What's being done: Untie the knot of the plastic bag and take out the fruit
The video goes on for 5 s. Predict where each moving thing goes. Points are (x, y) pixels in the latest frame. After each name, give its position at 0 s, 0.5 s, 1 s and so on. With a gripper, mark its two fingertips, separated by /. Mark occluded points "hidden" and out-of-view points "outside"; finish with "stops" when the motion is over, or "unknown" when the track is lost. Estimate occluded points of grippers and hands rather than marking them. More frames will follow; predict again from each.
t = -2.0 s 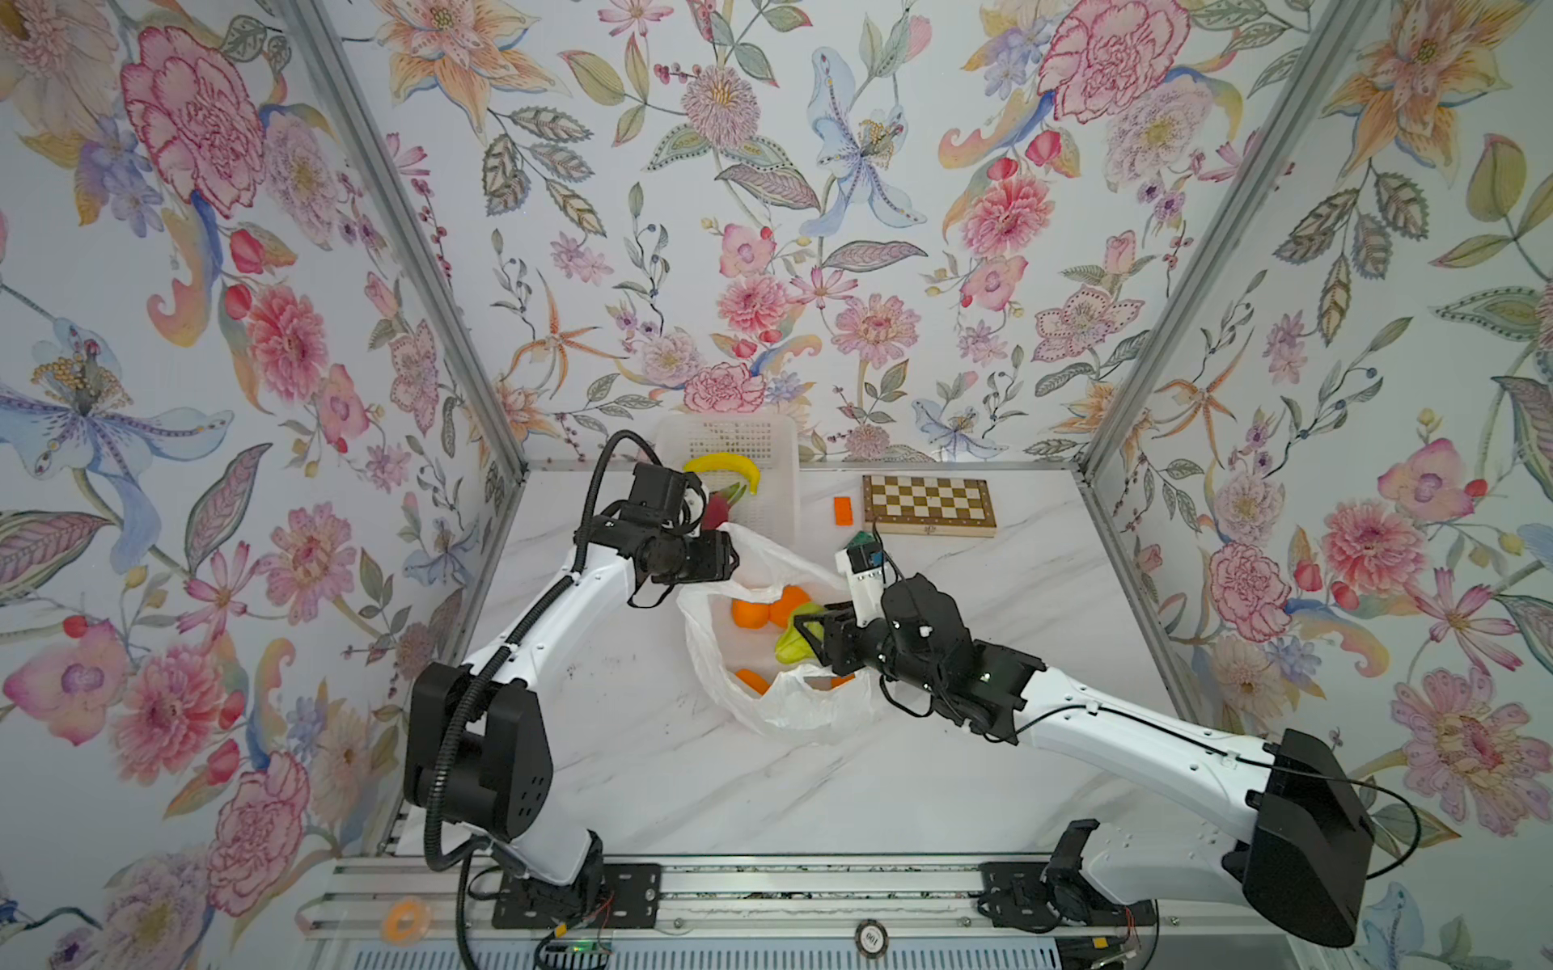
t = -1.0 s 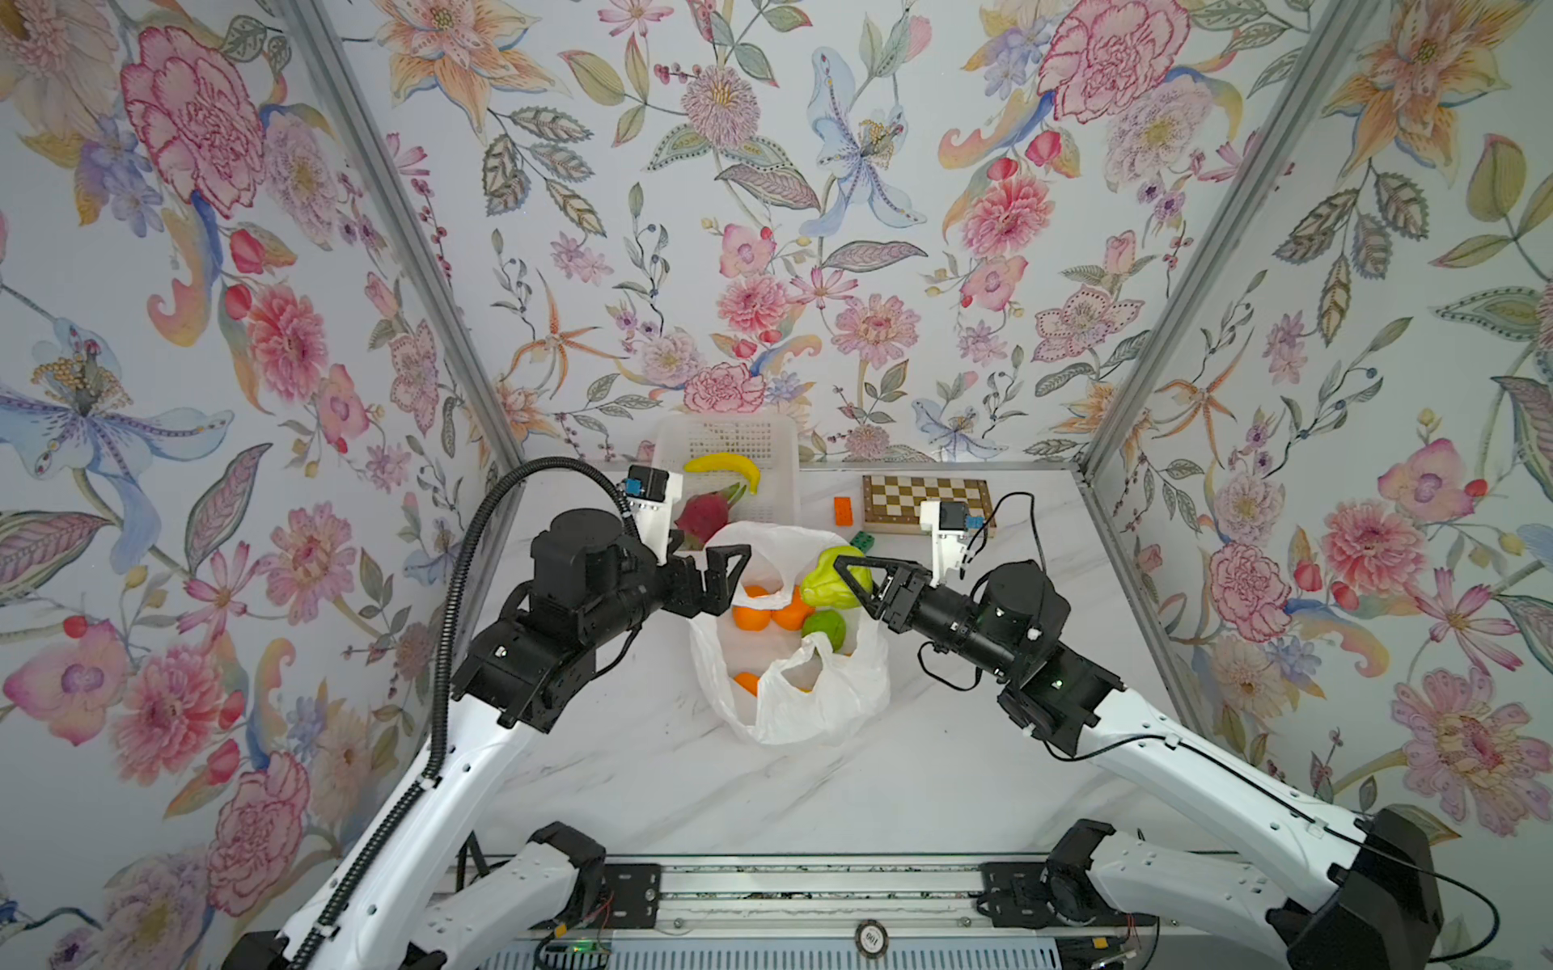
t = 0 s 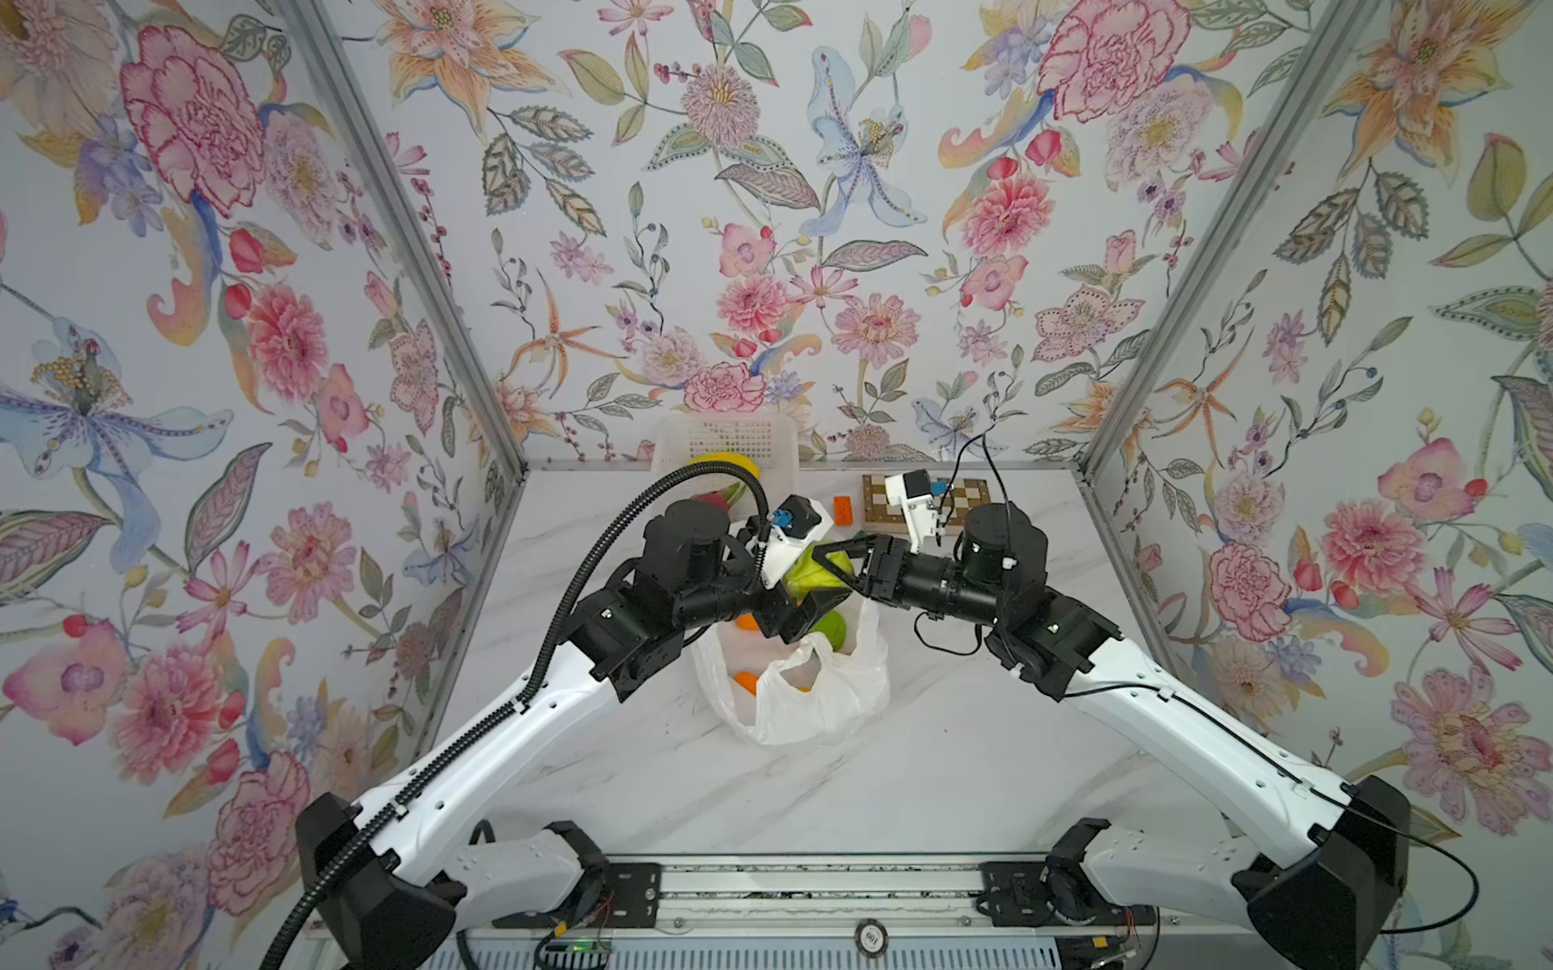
white plastic bag: (789, 635) (788, 635) (787, 635) (786, 635) (786, 635) (786, 635) (786, 635) (786, 635) (788, 640) (801, 679) (808, 689)
yellow-green pear: (818, 572) (794, 530) (762, 473) (742, 439) hidden hidden (711, 473) stops
orange: (752, 686) (752, 686) (752, 686) (752, 686) (752, 686) (752, 686) (752, 686) (752, 686) (754, 689) (765, 709) (767, 715)
orange: (752, 609) (752, 609) (752, 609) (752, 609) (752, 609) (752, 609) (752, 609) (752, 609) (755, 610) (779, 623) (791, 628)
robot's left gripper: (811, 539)/(847, 592) (818, 535)/(844, 572) (760, 449)/(791, 475) (703, 433)/(735, 437) (693, 447)/(722, 443) (686, 470)/(713, 465) (676, 472)/(716, 465) (643, 424)/(691, 414) (670, 564)/(724, 564) (682, 624)/(739, 630) (695, 647)/(753, 653)
robot's right gripper: (814, 554)/(827, 560) (814, 544)/(832, 554) (841, 508)/(879, 514) (830, 506)/(876, 512) (832, 507)/(881, 517) (837, 514)/(889, 526) (837, 522)/(891, 532) (816, 552)/(859, 554) (744, 649)/(791, 639) (785, 738)/(828, 726) (786, 738)/(835, 728)

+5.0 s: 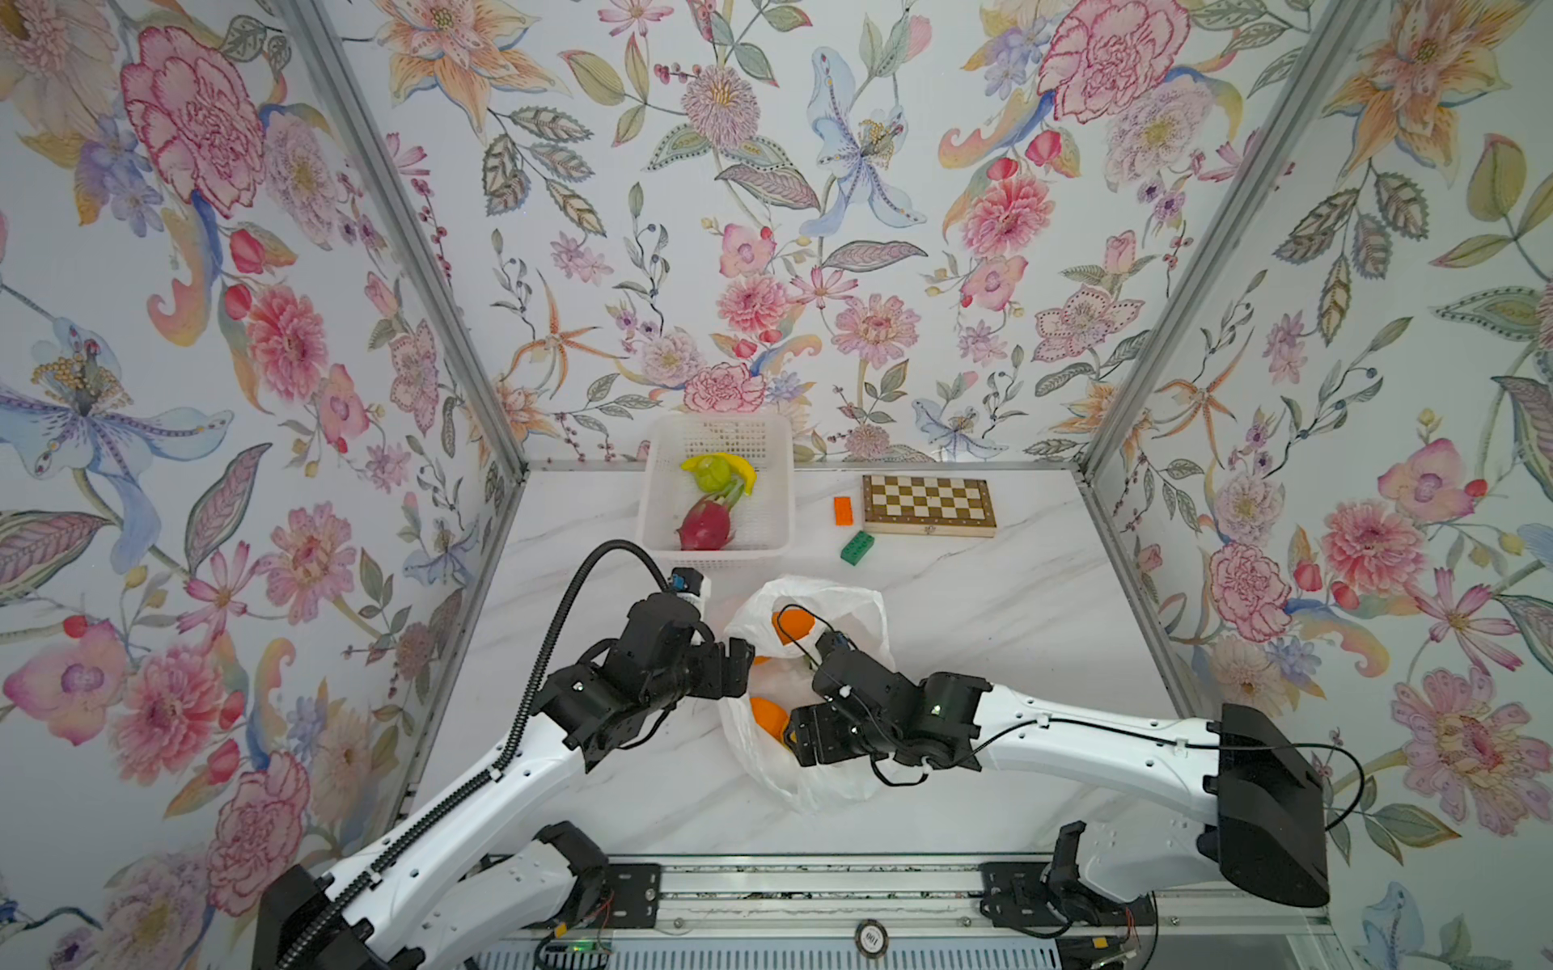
yellow lemon: hidden (806, 725) (801, 725) (801, 726) (803, 718) (806, 693) (806, 666) (803, 650) (794, 647) (784, 632) (754, 525)
orange: hidden hidden hidden (814, 633) (813, 633) hidden hidden hidden hidden (849, 679) (849, 679)
robot's left gripper: (695, 647)/(753, 653) (690, 649)/(747, 653) (690, 650)/(746, 654) (691, 649)/(747, 653) (693, 646)/(750, 652) (693, 634)/(749, 644) (727, 626)/(771, 658) (766, 627)/(803, 685) (786, 632)/(814, 685) (780, 614)/(807, 652) (745, 505)/(786, 529)
robot's right gripper: (786, 738)/(835, 728) (791, 694)/(827, 692) (788, 723)/(831, 719) (780, 734)/(824, 732) (790, 718)/(826, 718) (788, 669)/(822, 673) (793, 651)/(821, 659) (794, 634)/(815, 642) (782, 646)/(803, 652) (785, 629)/(816, 638) (837, 572)/(875, 580)

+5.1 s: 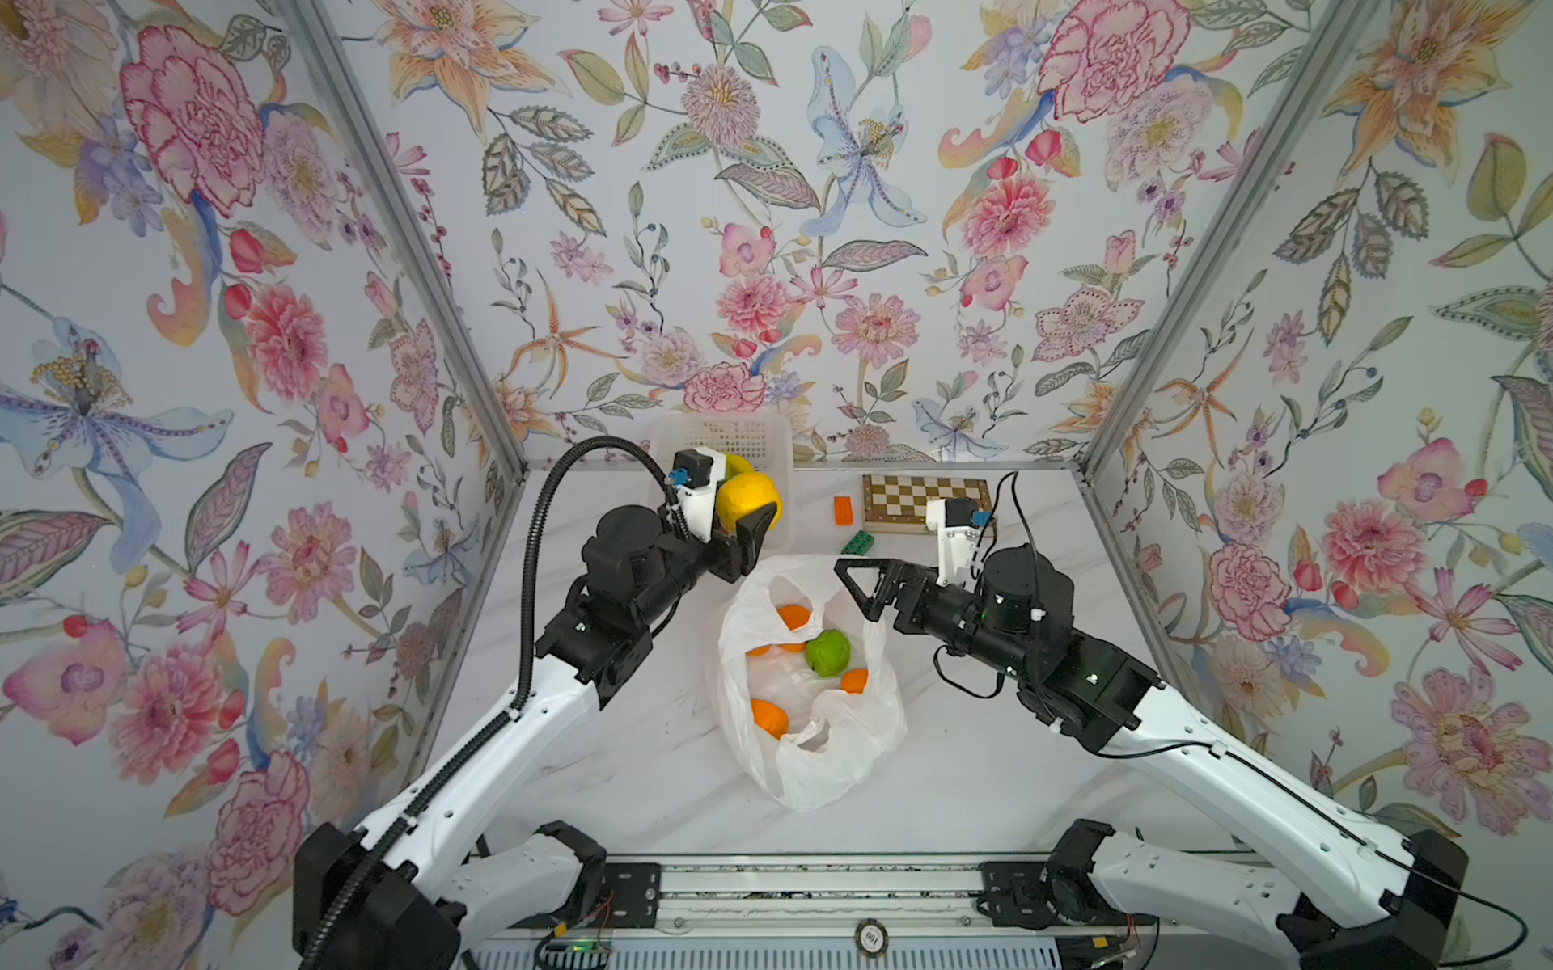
yellow lemon: (747, 502) (716, 466) (747, 512) hidden hidden (755, 531) stops
orange: (791, 623) (791, 623) (791, 623) (791, 623) (791, 623) (791, 623) (790, 624) (781, 627) (765, 636) stops
robot's left gripper: (730, 487)/(772, 507) (696, 461)/(735, 465) (728, 509)/(762, 509) (735, 525)/(773, 529) (722, 499)/(769, 504) (687, 489)/(736, 492) (711, 589)/(760, 600) (704, 681)/(753, 690) (700, 724)/(734, 726) stops
robot's right gripper: (838, 565)/(879, 573) (817, 572)/(864, 583) (820, 569)/(868, 584) (820, 568)/(868, 584) (824, 569)/(871, 585) (799, 607)/(838, 606) (780, 668)/(809, 659) (762, 724)/(791, 710) (745, 723)/(786, 702) (741, 728)/(784, 706) (748, 717)/(777, 702)

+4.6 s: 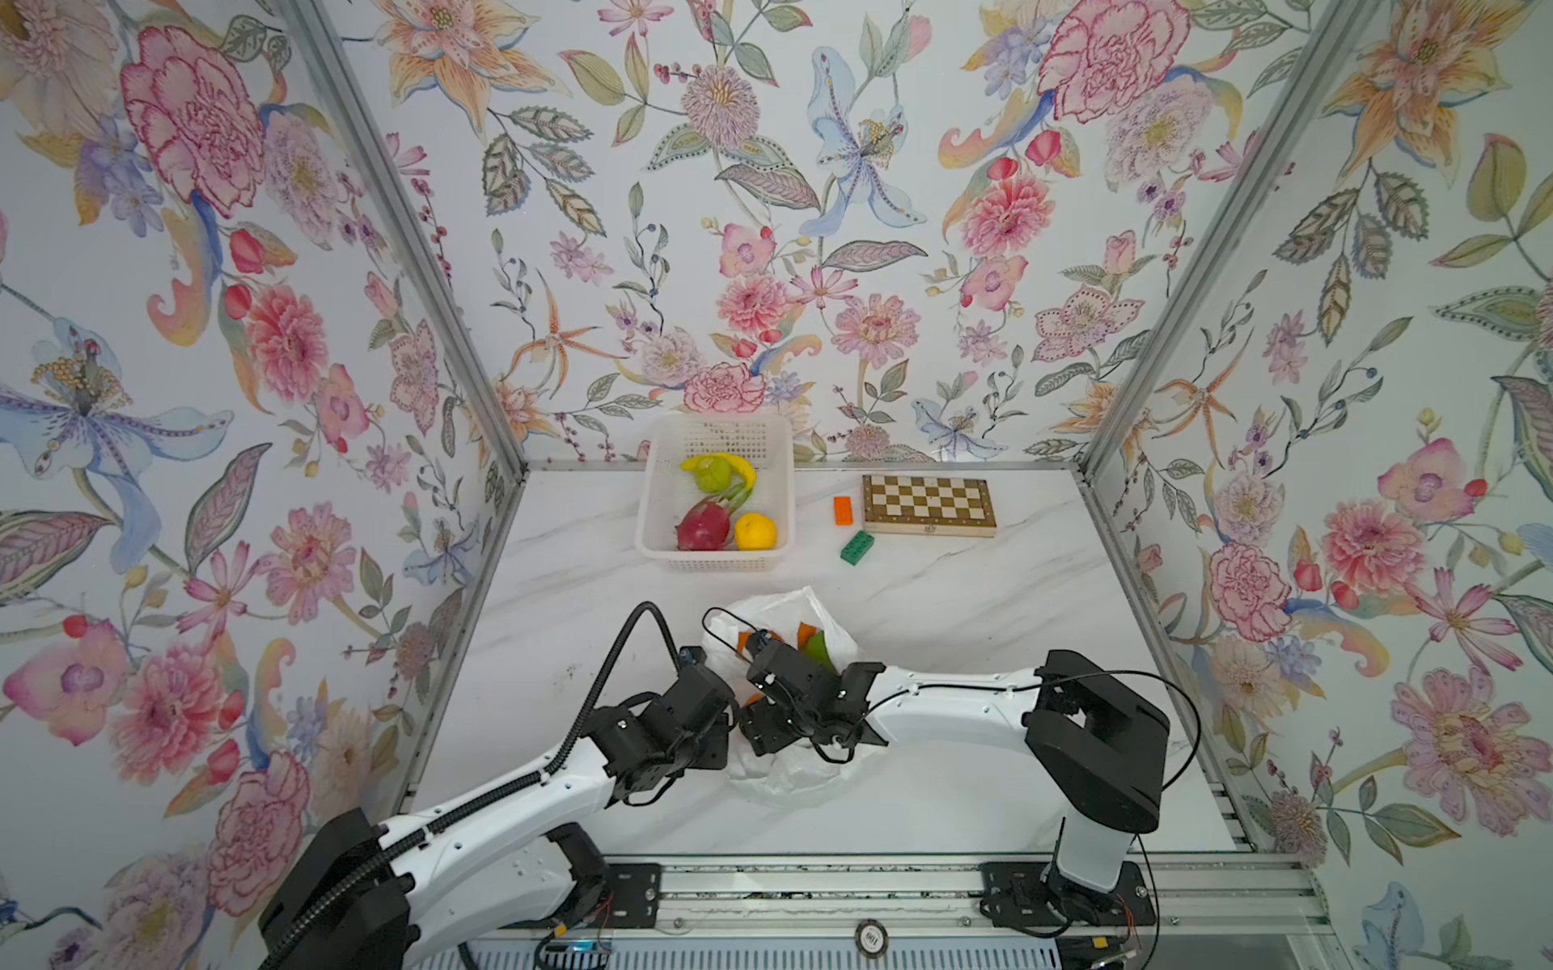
orange: (757, 715) (760, 713) (771, 698) (770, 684) (776, 686) (785, 691) (789, 676) (790, 646) (774, 611) (732, 569) hidden
orange: (757, 640) (757, 640) (783, 636) (792, 628) (791, 626) (787, 626) hidden hidden hidden (779, 623) (779, 623)
robot's left gripper: (696, 734)/(727, 735) (696, 731)/(727, 732) (695, 720)/(735, 722) (699, 679)/(737, 687) (723, 623)/(768, 640) (723, 604)/(762, 613) (725, 582)/(772, 608) (771, 587)/(808, 656) (783, 598)/(807, 643) (727, 557)/(763, 589) (664, 484)/(705, 496)
robot's right gripper: (742, 728)/(781, 707) (747, 708)/(776, 695) (764, 683)/(787, 678) (762, 671)/(781, 670) (767, 681)/(785, 678) (773, 694)/(790, 690) (812, 637)/(827, 634) (799, 592)/(815, 588) (775, 612)/(791, 607) (764, 607)/(805, 593) (776, 592)/(818, 583)

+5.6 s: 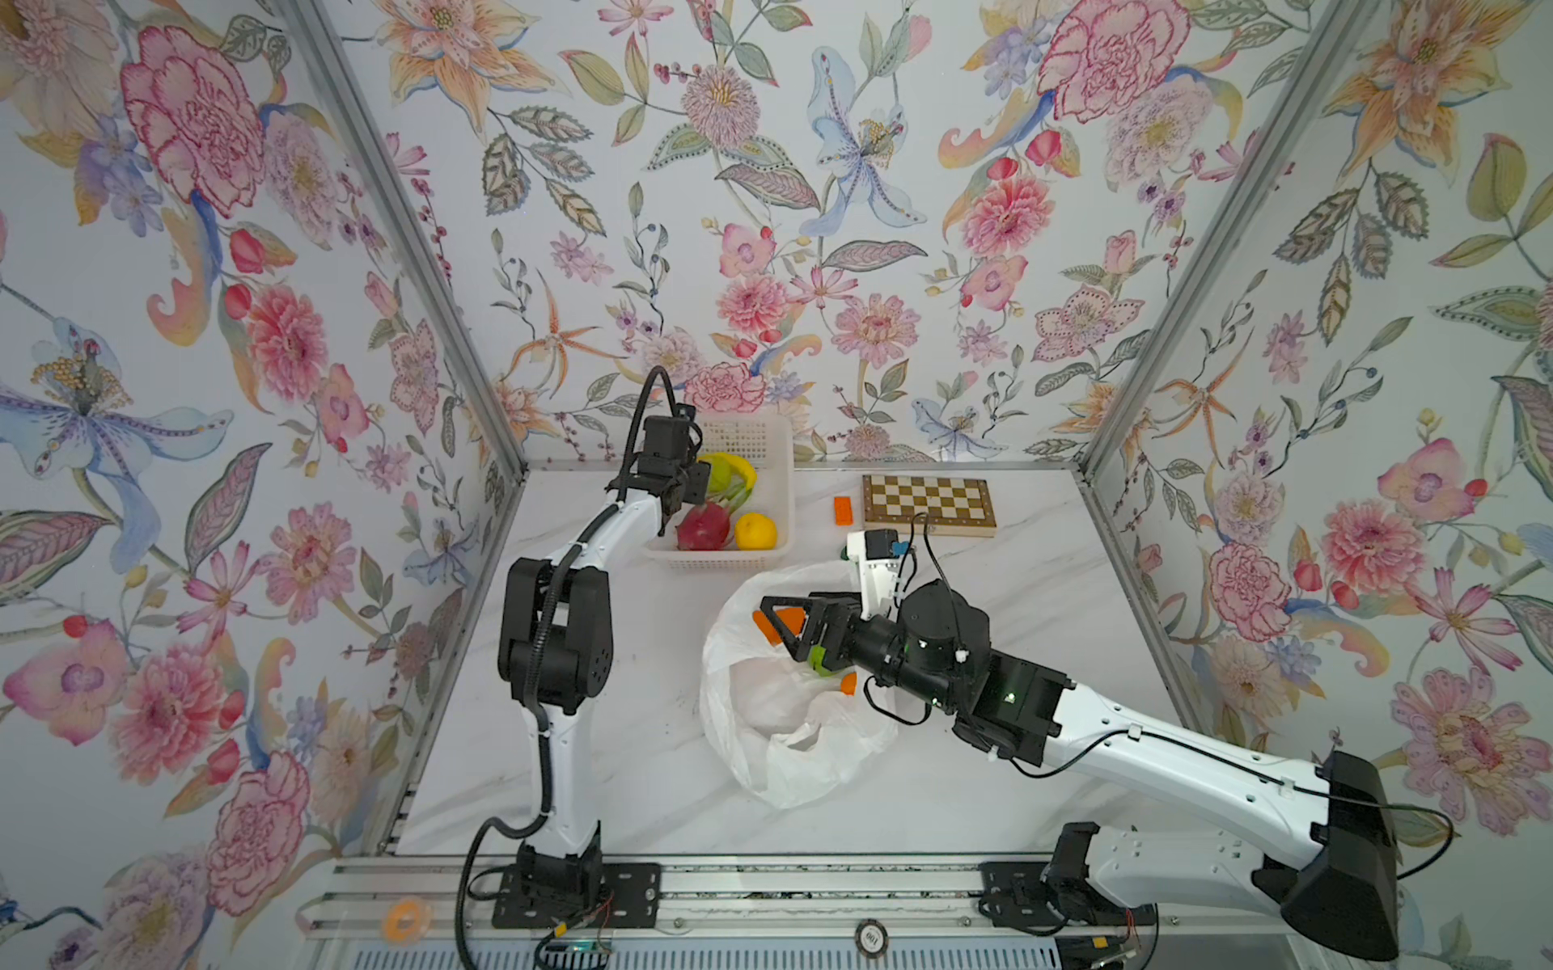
robot's left gripper: (663, 465)/(696, 472) (670, 470)/(700, 476) (668, 474)/(707, 483) (661, 423)/(705, 427) (668, 478)/(711, 482) (725, 565)/(766, 589) (760, 598)/(776, 609) (769, 576)/(775, 579) (762, 566)/(769, 568) stops
robot's right gripper: (764, 602)/(808, 598) (771, 608)/(814, 605) (781, 610)/(823, 608) (786, 624)/(831, 621) (785, 657)/(833, 650) (766, 676)/(817, 665) (787, 667)/(840, 658) (800, 672)/(857, 658) (788, 651)/(844, 634) (793, 656)/(831, 644) (785, 657)/(820, 645)

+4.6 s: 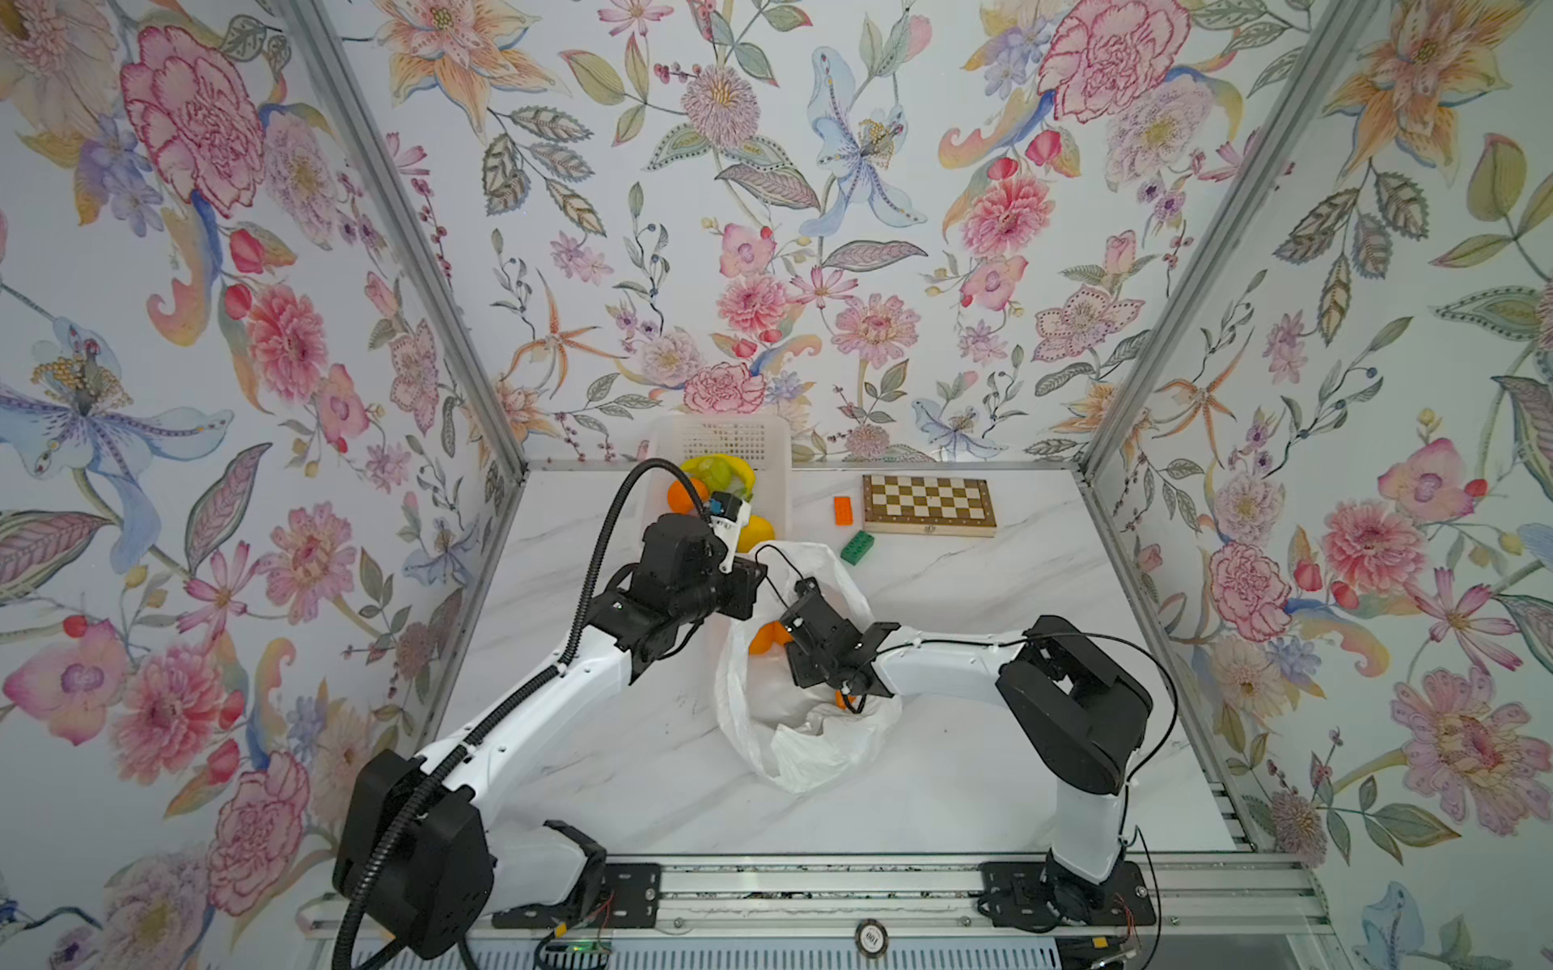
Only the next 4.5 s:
green lime: hidden hidden hidden (805, 631) (844, 582) (823, 582) (804, 587) (800, 584) (762, 522) (733, 472)
robot's left gripper: (759, 569)/(768, 571) (758, 568)/(766, 570) (755, 567)/(767, 570) (743, 560)/(775, 569) (742, 559)/(782, 585) (788, 550)/(822, 616) (807, 564)/(833, 617) (808, 563)/(832, 609) (763, 508)/(801, 539) (708, 464)/(748, 473)
robot's right gripper: (794, 656)/(829, 645) (784, 660)/(819, 647) (774, 672)/(809, 658) (774, 625)/(806, 617) (822, 567)/(847, 570) (794, 566)/(815, 569) (773, 580)/(793, 581) (772, 577)/(794, 578) (807, 547)/(843, 550) (822, 550)/(863, 558)

